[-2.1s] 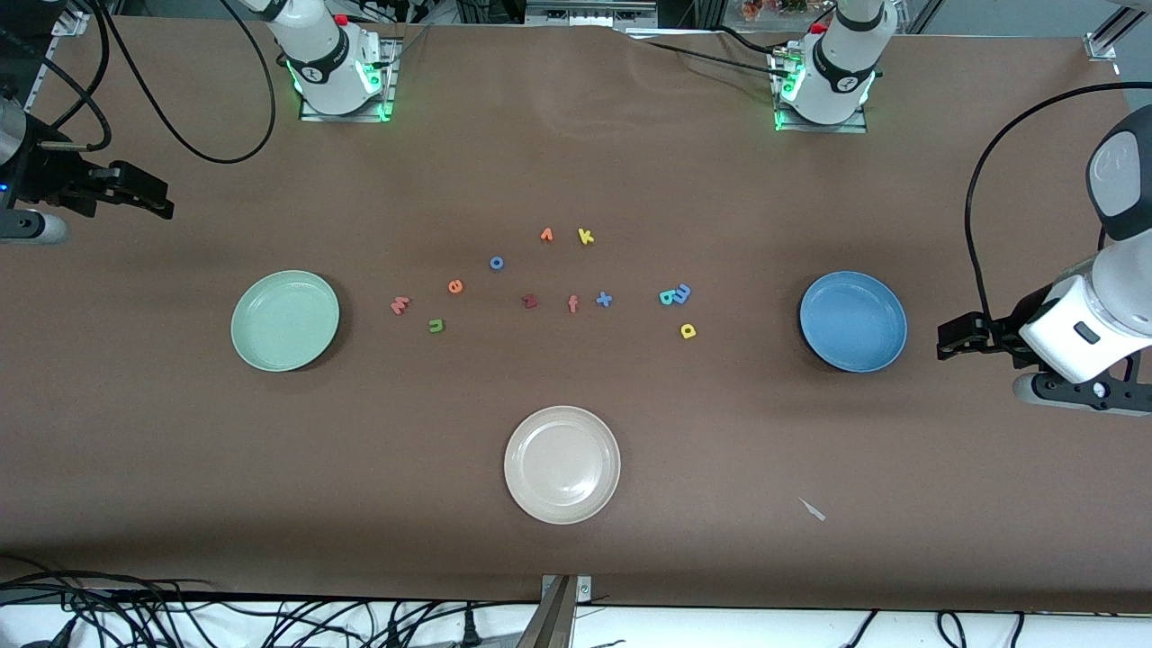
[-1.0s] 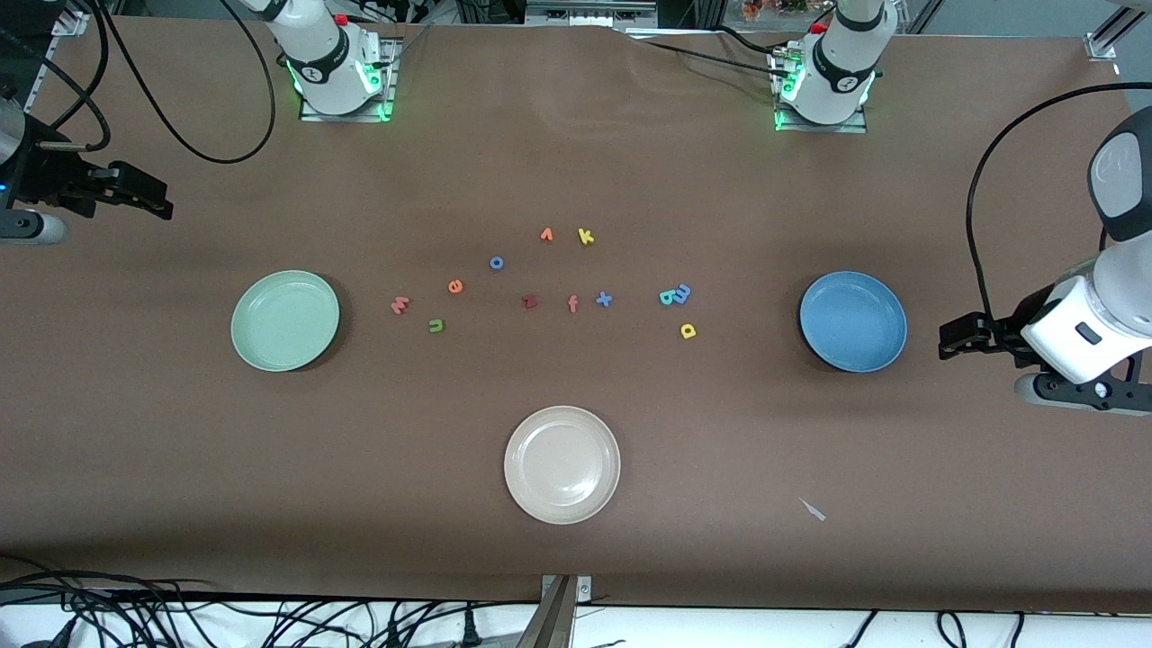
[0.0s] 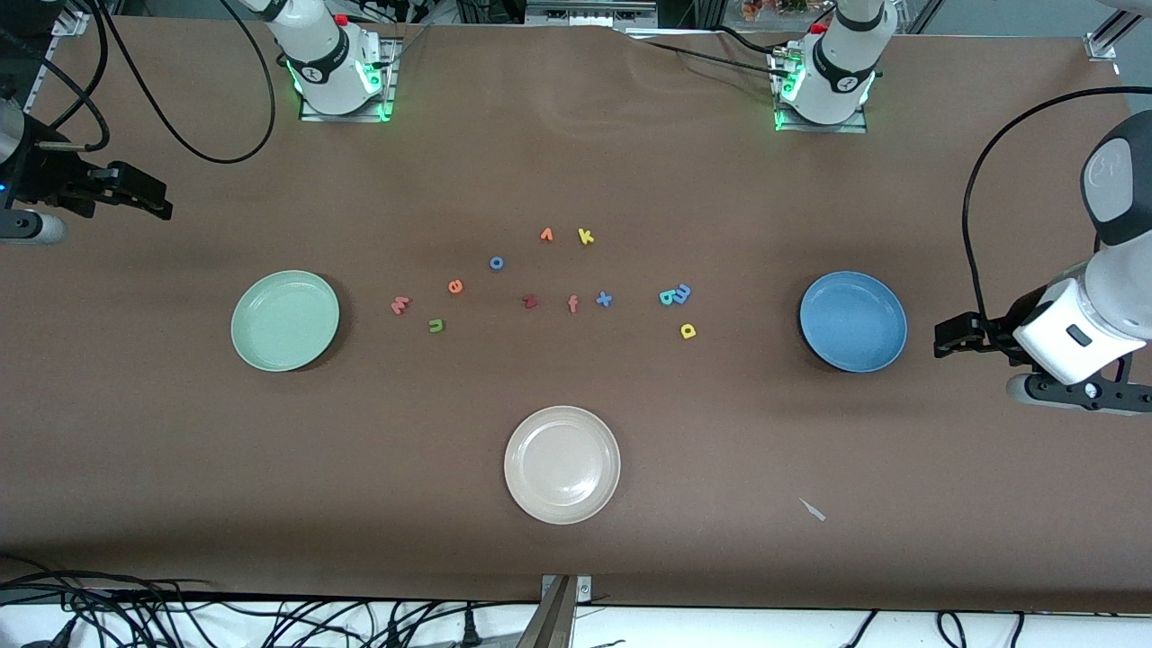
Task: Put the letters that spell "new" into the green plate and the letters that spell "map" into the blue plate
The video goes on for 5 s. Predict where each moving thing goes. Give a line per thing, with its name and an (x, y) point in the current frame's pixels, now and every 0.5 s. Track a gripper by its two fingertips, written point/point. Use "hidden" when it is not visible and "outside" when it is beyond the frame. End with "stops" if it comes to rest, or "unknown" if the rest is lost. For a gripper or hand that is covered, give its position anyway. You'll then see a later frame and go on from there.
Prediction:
robot's left gripper: (938, 350)/(1007, 358) (938, 349)/(1007, 357) (937, 347)/(1006, 355) (936, 347)/(1005, 355) (912, 341)/(978, 351) (812, 328)/(872, 331) (731, 335)/(783, 321) (683, 362)/(725, 338) (672, 351)/(708, 328) (670, 340)/(696, 324) (671, 338)/(698, 322)
robot's right gripper: (97, 212)/(167, 214) (97, 212)/(167, 214) (97, 212)/(167, 214) (97, 212)/(167, 214) (96, 212)/(167, 214) (128, 225)/(197, 224) (201, 266)/(266, 263) (279, 275)/(335, 290) (352, 282)/(394, 307) (369, 284)/(404, 310) (382, 288)/(415, 315)

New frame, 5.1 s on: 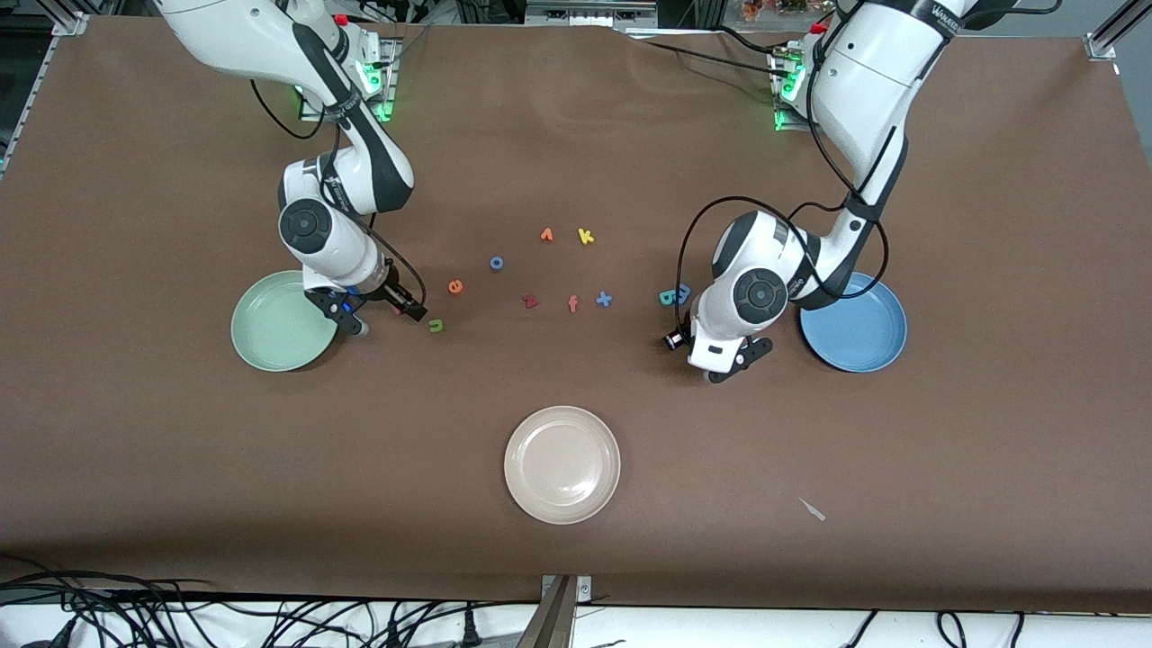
salmon-red letter w: hidden hidden (400, 304) (400, 304) (400, 304) hidden (315, 310) (317, 317) hidden hidden (317, 317)
robot's left gripper: (670, 340)/(697, 324) (676, 337)/(689, 329) (682, 335)/(693, 329) (766, 320)/(780, 316) (848, 316)/(862, 315) (860, 316)/(873, 315) (855, 322)/(884, 320) (754, 310)/(802, 303) (674, 306)/(719, 302) (682, 301)/(711, 301) (677, 291)/(692, 291)
robot's right gripper: (386, 287)/(418, 313) (391, 289)/(419, 311) (392, 294)/(413, 310) (396, 298)/(409, 308) (398, 299)/(408, 306) (344, 303)/(356, 308) (291, 306)/(305, 307) (279, 301)/(320, 308) (335, 297)/(377, 318) (381, 303)/(415, 333) (414, 311)/(439, 348)

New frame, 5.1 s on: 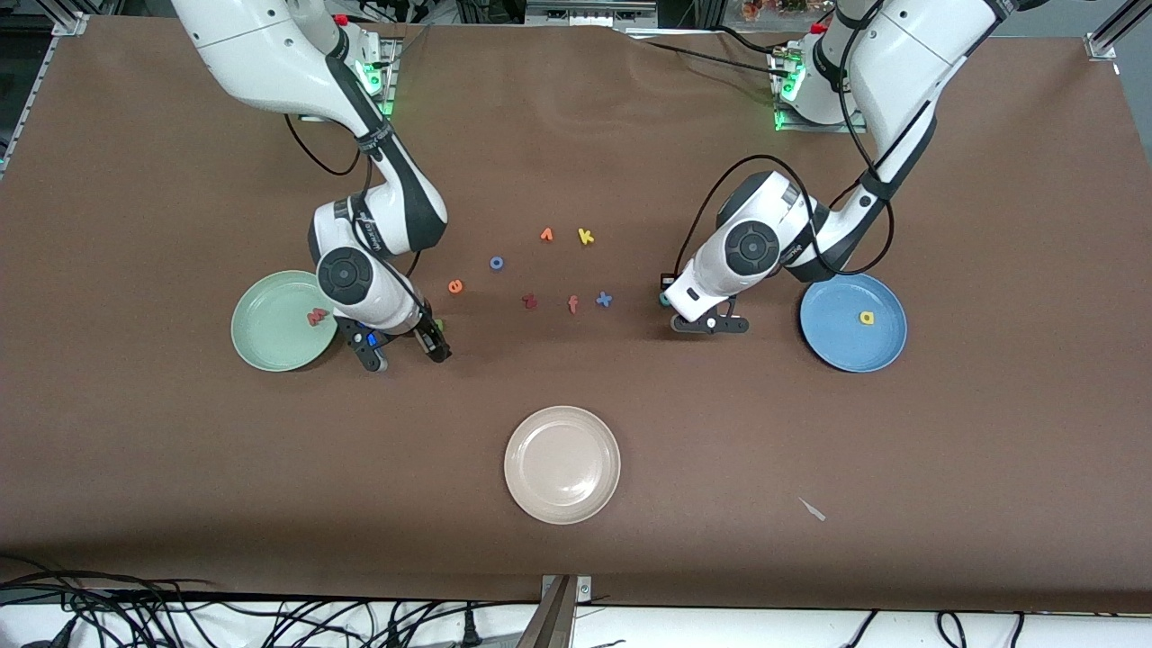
green letter n: (436, 326) hidden hidden hidden hidden hidden hidden (292, 315) (292, 315) hidden (292, 315)
robot's left gripper: (678, 291)/(692, 292) (678, 291)/(694, 293) (674, 289)/(691, 291) (674, 289)/(692, 291) (672, 288)/(693, 291) (671, 288)/(693, 291) (677, 293)/(699, 295) (678, 294)/(696, 296) (680, 296)/(694, 297) (698, 303)/(712, 304) (775, 312)/(791, 313)
robot's right gripper: (418, 311)/(443, 348) (430, 314)/(452, 350) (432, 318)/(450, 345) (434, 322)/(447, 340) (436, 325)/(443, 335) (398, 316)/(407, 324) (335, 303)/(347, 307) (280, 305)/(295, 307) (293, 299)/(334, 311) (365, 291)/(404, 314) (423, 285)/(455, 313)

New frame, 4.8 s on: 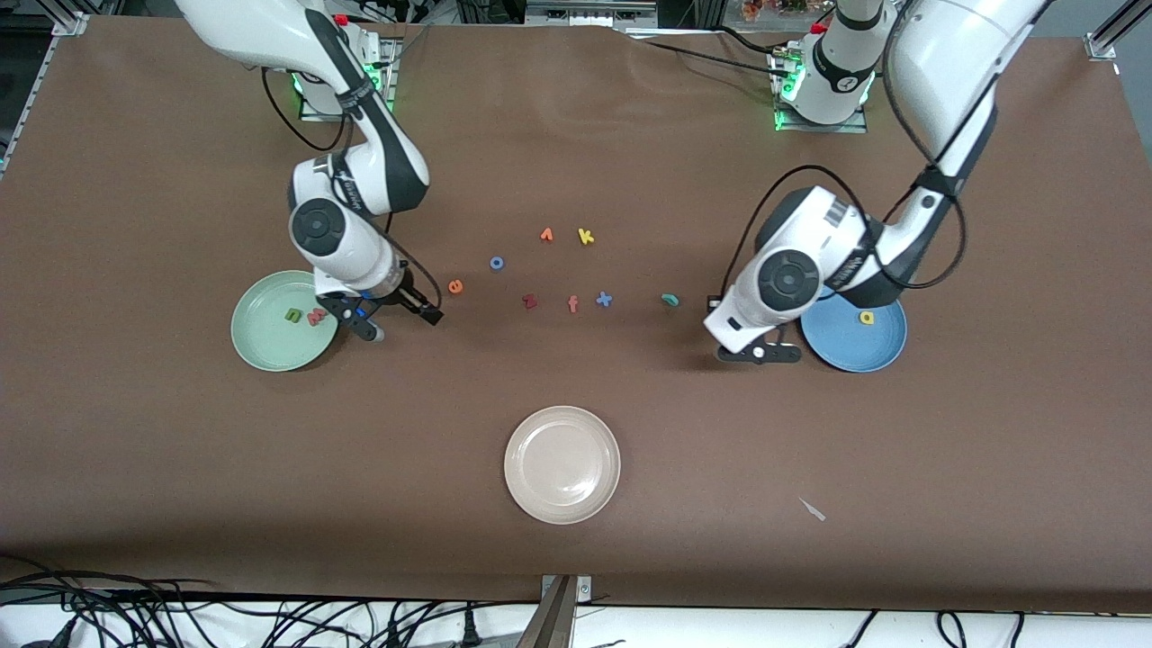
robot's left gripper: (733, 310)/(748, 310) (826, 314)/(842, 315) (832, 311)/(846, 312) (816, 316)/(859, 316) (740, 317)/(782, 298) (659, 318)/(690, 287) (659, 319)/(685, 288) (662, 308)/(670, 299) (704, 313)/(708, 310) (817, 308)/(823, 306) (829, 308)/(841, 305)
robot's right gripper: (398, 291)/(433, 317) (435, 278)/(467, 307) (437, 276)/(467, 304) (439, 278)/(463, 300) (446, 278)/(468, 296) (454, 285)/(464, 293) (453, 285)/(463, 293) (398, 288)/(411, 294) (323, 300)/(336, 303) (280, 301)/(308, 308) (266, 294)/(315, 305)

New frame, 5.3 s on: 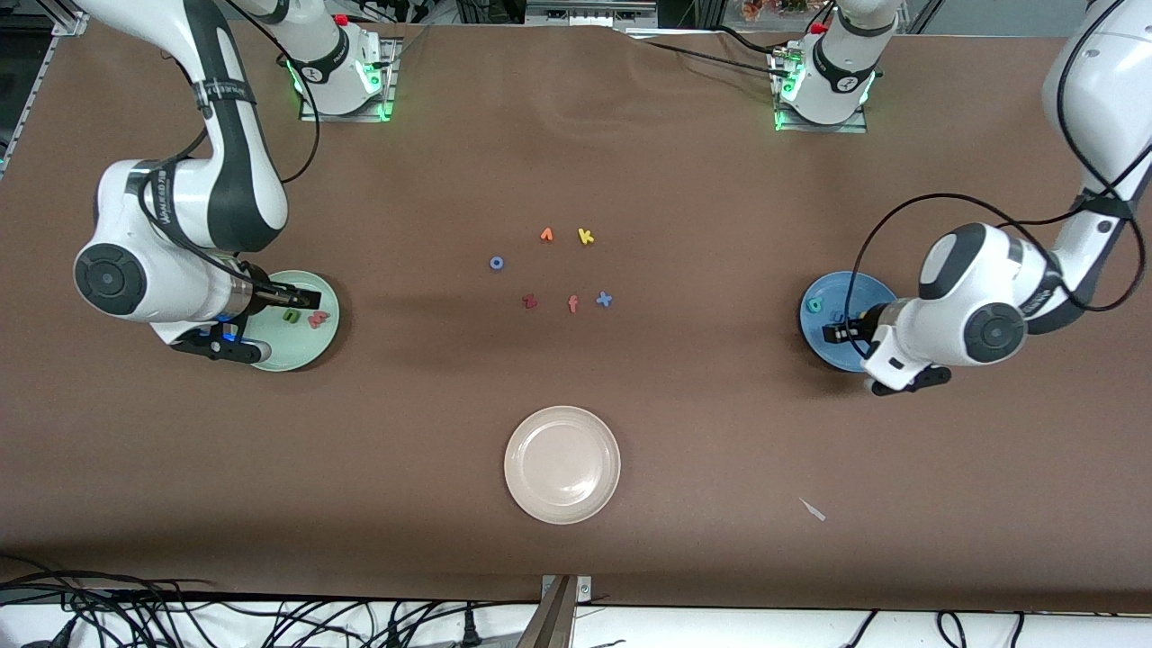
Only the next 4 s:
robot's left gripper: (829, 328)/(862, 321) (886, 360)/(942, 349) (884, 371)/(945, 360) (911, 359)/(978, 356) (961, 325)/(1029, 326) (932, 323)/(999, 328) (937, 321)/(1003, 325) (935, 320)/(1003, 325) (926, 320)/(994, 326)
robot's right gripper: (261, 289)/(313, 298) (239, 264)/(298, 272) (217, 251)/(279, 258) (181, 235)/(247, 240) (127, 211)/(193, 217) (120, 216)/(187, 220) stops

